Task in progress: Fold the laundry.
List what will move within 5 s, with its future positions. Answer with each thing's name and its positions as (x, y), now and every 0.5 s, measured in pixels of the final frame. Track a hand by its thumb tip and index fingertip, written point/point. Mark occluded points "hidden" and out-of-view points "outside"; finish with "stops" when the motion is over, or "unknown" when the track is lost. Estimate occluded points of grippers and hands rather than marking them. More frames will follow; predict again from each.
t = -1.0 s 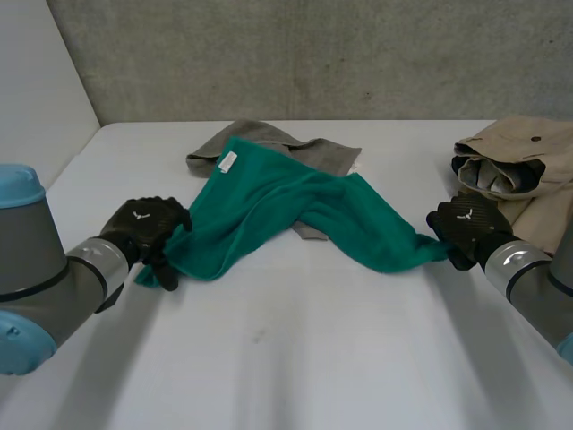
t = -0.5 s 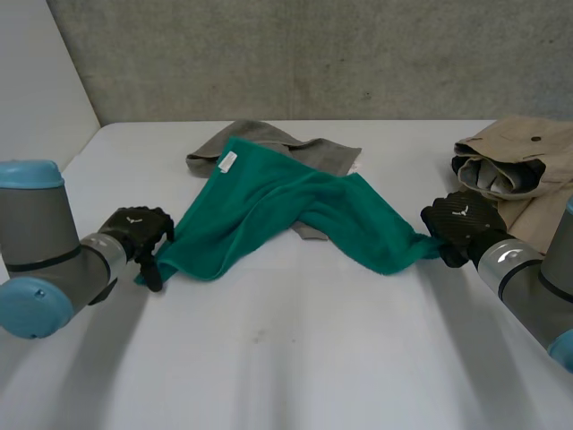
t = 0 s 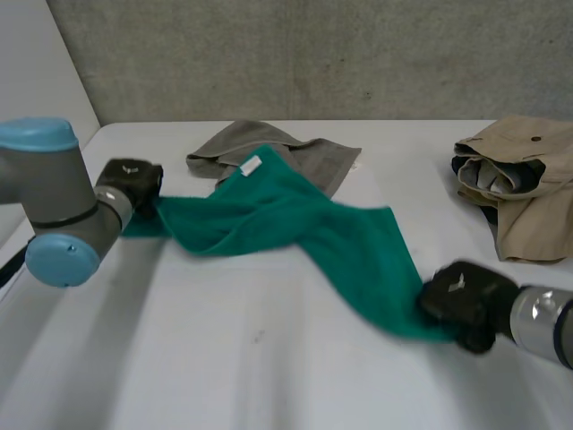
green towel: (292, 235) (304, 237) (277, 182) (284, 104) (295, 222) (297, 242) (294, 226) (289, 196) (298, 185) (262, 133) (269, 193)
left black robot hand: (149, 215)/(158, 195) (159, 92)/(170, 68) (141, 66)/(151, 42) (112, 100)/(122, 78) (145, 195)/(156, 162) (138, 258)/(167, 190) (134, 268)/(167, 202) (163, 285)/(194, 221) (147, 232)/(159, 206) (78, 56)/(87, 42) (117, 152)/(125, 132)
right black robot hand: (470, 343)/(428, 316) (394, 250)/(354, 190) (358, 177)/(348, 153) (396, 126)/(379, 87) (417, 220)/(387, 163) (419, 239)/(388, 201) (401, 191)/(378, 172) (357, 101)/(339, 74) (377, 91)/(359, 62) (396, 83)/(378, 52) (404, 232)/(379, 197)

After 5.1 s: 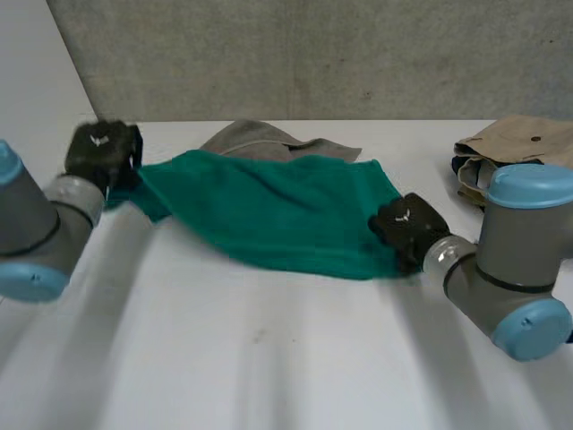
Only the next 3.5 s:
green towel: (273, 211) (273, 222) (269, 222) (273, 237) (279, 255) (285, 274) (286, 241) (285, 195)
left black robot hand: (131, 185)/(138, 165) (124, 189)/(131, 170) (121, 186)/(131, 171) (120, 205)/(137, 188) (120, 228)/(145, 209) (119, 252)/(152, 230) (125, 241)/(153, 218) (133, 222)/(151, 197)
right black robot hand: (406, 270)/(379, 235) (406, 262)/(381, 220) (403, 303)/(382, 260) (420, 304)/(395, 266) (442, 296)/(412, 264) (463, 288)/(428, 262) (456, 268)/(428, 245) (442, 246)/(423, 224)

